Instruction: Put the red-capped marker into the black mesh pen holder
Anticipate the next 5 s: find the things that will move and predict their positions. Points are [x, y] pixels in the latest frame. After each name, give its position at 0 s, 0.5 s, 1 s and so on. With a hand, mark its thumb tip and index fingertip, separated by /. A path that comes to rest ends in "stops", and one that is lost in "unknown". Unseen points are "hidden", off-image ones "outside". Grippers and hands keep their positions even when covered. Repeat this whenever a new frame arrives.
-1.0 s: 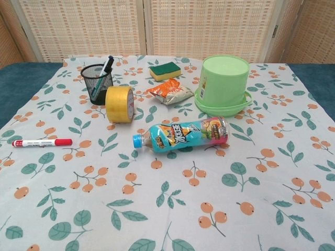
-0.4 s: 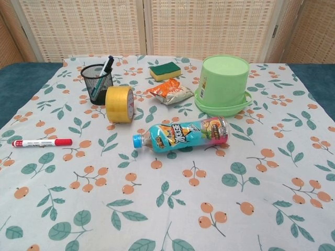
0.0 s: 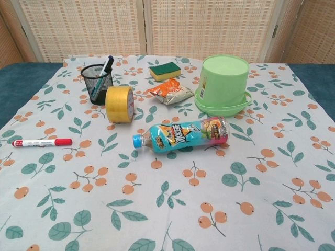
red-capped marker: [42, 143] [42, 143] [42, 143] [42, 143] [42, 143] [42, 142] [39, 139] [30, 107] [34, 31] [80, 18] [106, 33]
five-fingered robot hand: outside [6, 123]/[14, 95] [33, 132]/[50, 112] [44, 141]/[59, 125] [46, 147]/[59, 134] [48, 147]/[58, 136] [46, 143]/[54, 133] [36, 111]/[43, 99] [37, 33]/[39, 18] [78, 20]/[82, 8] [103, 37]/[107, 20]

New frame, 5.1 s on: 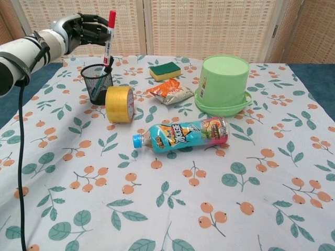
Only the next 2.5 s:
red-capped marker: [109, 38] [105, 60] [104, 77] stops
blue-tipped white marker: [102, 76] [102, 76] [90, 75] [94, 75] stops
five-fingered robot hand: [107, 43]/[109, 25] [106, 59]/[106, 48] [99, 53]/[97, 24] [74, 16]/[68, 0] outside outside

